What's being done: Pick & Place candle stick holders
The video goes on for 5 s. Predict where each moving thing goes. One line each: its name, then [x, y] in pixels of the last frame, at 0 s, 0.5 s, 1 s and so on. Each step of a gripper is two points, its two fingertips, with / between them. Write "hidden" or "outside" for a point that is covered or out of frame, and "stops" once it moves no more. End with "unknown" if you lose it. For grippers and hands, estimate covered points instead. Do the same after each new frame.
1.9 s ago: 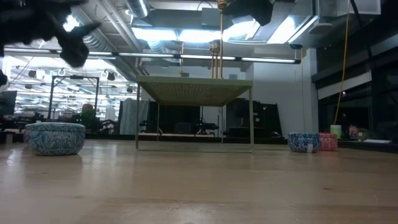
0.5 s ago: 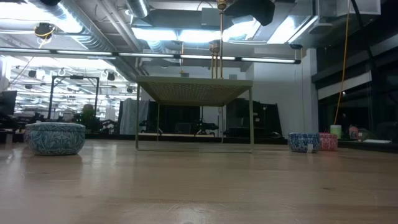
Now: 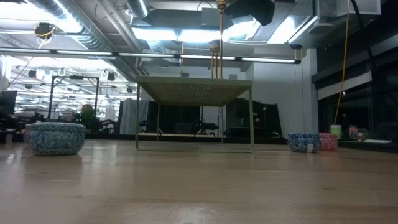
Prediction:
tall brass candlestick holder: hidden hidden [109, 39] [180, 31] [203, 31] [185, 28] [178, 27] [179, 27] [170, 26] [162, 26] [167, 24]
robot's right gripper: outside/[226, 11] outside/[225, 11] outside outside outside outside outside outside outside outside outside

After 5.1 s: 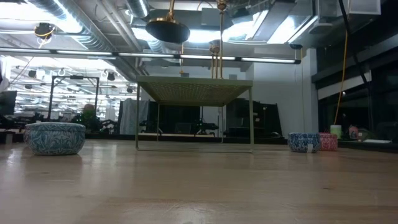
tall brass candlestick holder: [169, 23] [172, 23] [200, 26] [227, 29] [229, 36] [227, 41] stops
robot's right gripper: outside outside outside outside outside outside [224, 4]/[224, 5] [223, 2]/[224, 5] [223, 1]/[225, 8] [240, 12]/[243, 27] [295, 58]/[303, 64]

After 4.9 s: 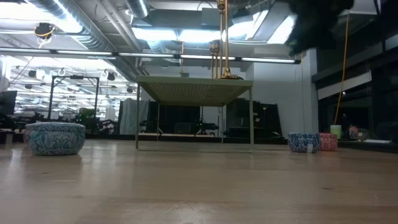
red patterned candle holder: [325, 142] [325, 142] [325, 142] [326, 142] [334, 143] [342, 144] hidden hidden hidden hidden hidden
robot's right gripper: [288, 47]/[292, 57] [304, 89]/[316, 91] [306, 117]/[317, 119] [306, 129]/[318, 130] [310, 149]/[324, 150] [325, 152]/[340, 153] [347, 151]/[363, 156] [364, 106]/[364, 126] [318, 97]/[321, 104] [336, 98]/[336, 98] [299, 102]/[299, 102]

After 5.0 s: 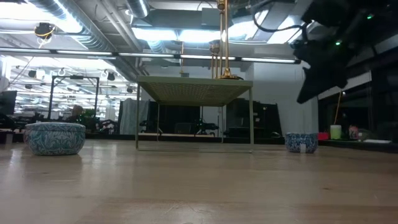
blue patterned candle holder: [302, 143] [302, 143] [300, 143] [297, 143] [293, 143] [287, 144] [285, 145] [279, 147] [286, 149] stops
robot's right gripper: [299, 102]/[299, 102] [293, 126]/[293, 126] [294, 130]/[294, 130] [288, 115]/[288, 115] [295, 139]/[295, 139] [282, 132]/[282, 132] [281, 134]/[281, 134] [267, 129]/[267, 129] [290, 100]/[289, 100] outside outside

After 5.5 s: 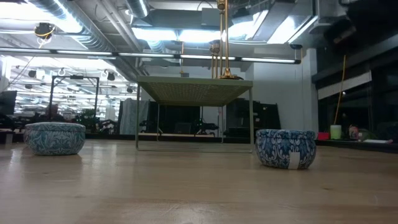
pale pink candle holder: [40, 139] [40, 139] [40, 139] [40, 139] [40, 139] [40, 139] [40, 139] [40, 139] [45, 134] [59, 115] [103, 73]
robot's left gripper: outside [89, 9]/outside [86, 31]/[86, 18] [63, 46]/[67, 39] [38, 75]/[40, 70] [40, 98]/[45, 97] [40, 121]/[46, 123] [44, 131]/[53, 133] [44, 131]/[52, 133] [58, 115]/[69, 115] [100, 71]/[113, 69]
robot's right gripper: [354, 10]/[352, 11] [342, 28]/[341, 28] [330, 43]/[329, 43] [326, 47]/[325, 48] stops

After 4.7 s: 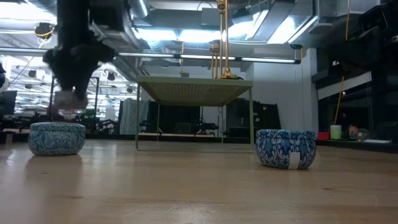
pale pink candle holder: [70, 100] [125, 55] [168, 58] hidden hidden hidden hidden hidden hidden hidden hidden
robot's left gripper: [69, 97]/[80, 98] [120, 55]/[133, 50] [163, 58]/[173, 53] [168, 83]/[176, 80] [164, 88]/[173, 86] [165, 78]/[175, 76] [167, 37]/[177, 28] outside [132, 0]/outside [92, 79]/[62, 77] [82, 115]/[43, 121]

